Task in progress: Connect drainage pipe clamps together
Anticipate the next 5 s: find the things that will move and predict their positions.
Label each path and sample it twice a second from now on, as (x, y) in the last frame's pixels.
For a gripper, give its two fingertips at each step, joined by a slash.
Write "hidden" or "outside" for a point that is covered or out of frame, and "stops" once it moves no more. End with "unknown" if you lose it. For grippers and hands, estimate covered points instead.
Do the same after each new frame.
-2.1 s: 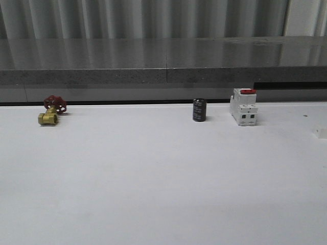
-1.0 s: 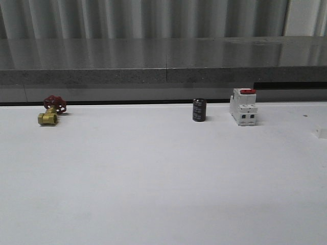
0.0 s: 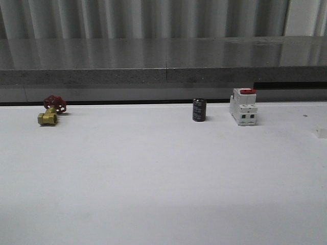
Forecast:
white half-ring pipe clamp: hidden hidden hidden hidden hidden hidden hidden hidden (95, 133) (103, 151) (102, 153)
robot's left gripper: outside outside outside outside outside outside outside (2, 102)/(11, 101) (79, 143)/(87, 142) (83, 148)/(92, 148) (72, 142)/(96, 143)

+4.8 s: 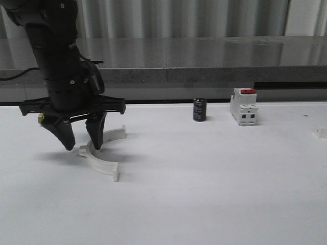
robot's left gripper: (75, 148)/(97, 147) (64, 90)/(89, 90) outside outside outside stops

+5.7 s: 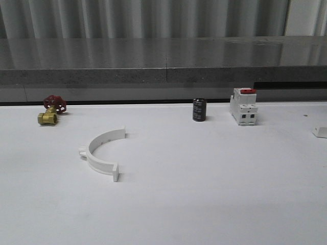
white half-ring pipe clamp: (321, 132) (320, 127) (275, 111) (186, 129) (154, 134) (149, 148) (144, 152) (142, 151) stops
robot's right gripper: outside outside (294, 111)/(308, 111) (196, 125)/(208, 125) (163, 130)/(175, 129) (161, 143)/(173, 142) (155, 146)/(166, 146) (154, 146)/(165, 146) (145, 145)/(171, 146) (145, 121)/(174, 119) (235, 33)/(266, 32)

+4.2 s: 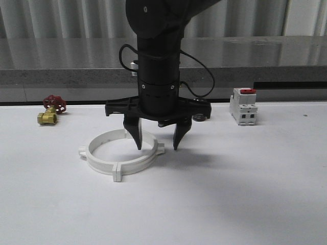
robot's right gripper: (144, 145)/(172, 146) (162, 85)/(191, 83) (313, 25)/outside outside outside outside outside outside outside stops

